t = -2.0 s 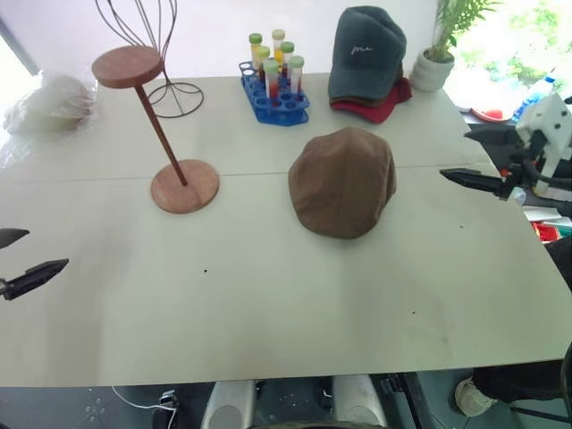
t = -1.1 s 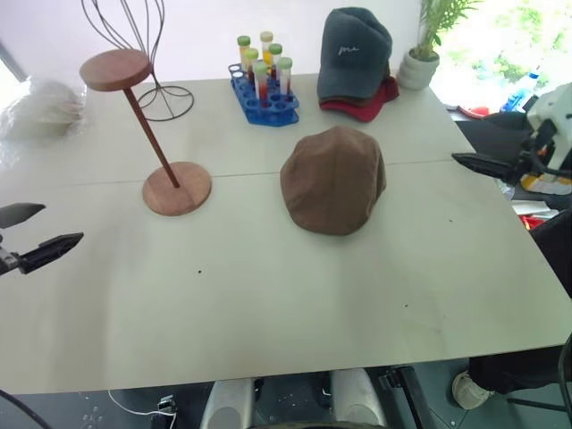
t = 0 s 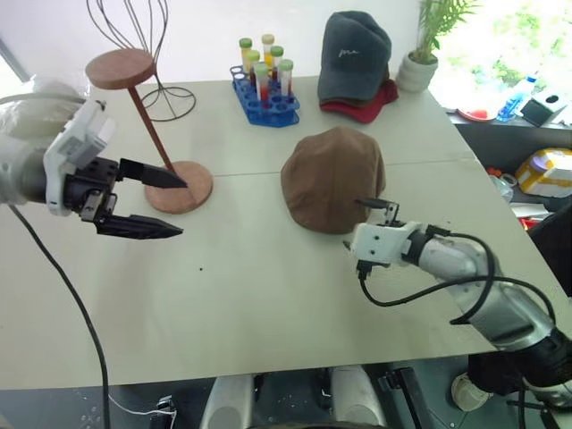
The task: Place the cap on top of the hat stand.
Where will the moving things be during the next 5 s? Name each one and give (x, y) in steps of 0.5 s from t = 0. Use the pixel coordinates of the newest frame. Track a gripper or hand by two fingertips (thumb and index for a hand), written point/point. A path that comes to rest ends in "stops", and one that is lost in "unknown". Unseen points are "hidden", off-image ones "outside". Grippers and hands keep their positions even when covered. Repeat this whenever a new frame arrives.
brown flat cap: (334, 181) (334, 181) (335, 174) (337, 169) (325, 62) (198, 11) (61, 16) (45, 25) (70, 96) (89, 101) (92, 106)
left gripper: (188, 185)/(183, 231) (192, 179)/(190, 224) (193, 173)/(193, 219) (199, 172)/(199, 216) (133, 147)/(149, 189) (63, 147)/(91, 184) (51, 170)/(0, 223) (48, 173)/(0, 228) (36, 171)/(0, 228) outside outside
right gripper: (355, 200)/(343, 241) (335, 191)/(331, 231) (339, 192)/(338, 202) (343, 183)/(344, 191) (341, 62)/(341, 72) (207, 0)/(208, 0) (88, 0)/(89, 4) (53, 14)/(55, 15) (71, 83)/(75, 91) (102, 100)/(105, 106) (109, 90)/(119, 131)

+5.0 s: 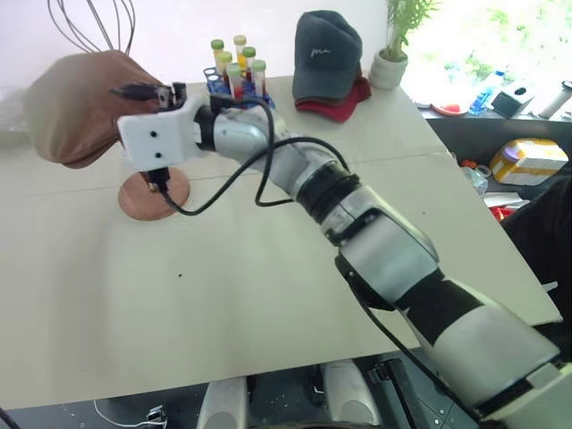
brown flat cap: (92, 106) (96, 106) (98, 106) (106, 103) (107, 103) (99, 100) (90, 102) (95, 108) (107, 113) (112, 113) (104, 112)
left gripper: outside outside (97, 139)/(137, 194) (102, 124)/(145, 177) (115, 110)/(130, 152) (110, 120)/(117, 139) (59, 124)/(68, 138) (26, 147)/(60, 154) (12, 158)/(81, 170) (43, 134)/(96, 170) (59, 135)/(74, 163)
right gripper: (109, 90)/(119, 131) (209, 73)/(218, 113) (317, 43)/(323, 80) (357, 37)/(367, 70) (351, 35)/(364, 69) (354, 36)/(368, 72) (352, 46)/(366, 82) (348, 53)/(360, 89) (347, 53)/(356, 90) (348, 48)/(356, 83) (351, 46)/(357, 82)

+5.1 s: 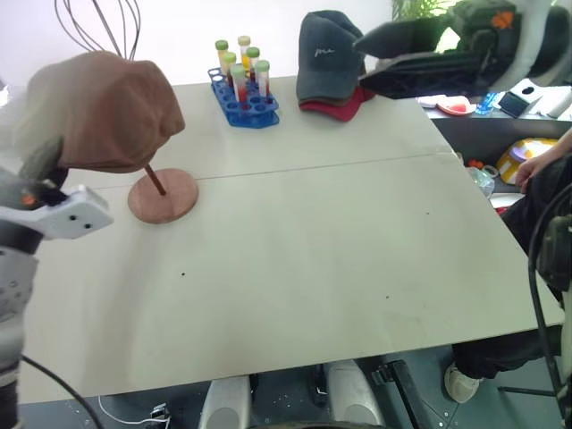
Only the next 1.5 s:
left gripper: (62, 137)/(68, 162) (58, 144)/(71, 170) (28, 170)/(60, 208) (0, 197)/(2, 236)
right gripper: (352, 46)/(357, 81) (350, 44)/(354, 79) (360, 50)/(363, 83) (370, 55)/(374, 87)
human hand: (524, 191)/(517, 185) (525, 192)/(517, 186) (518, 190)/(510, 184) (507, 189)/(500, 182)

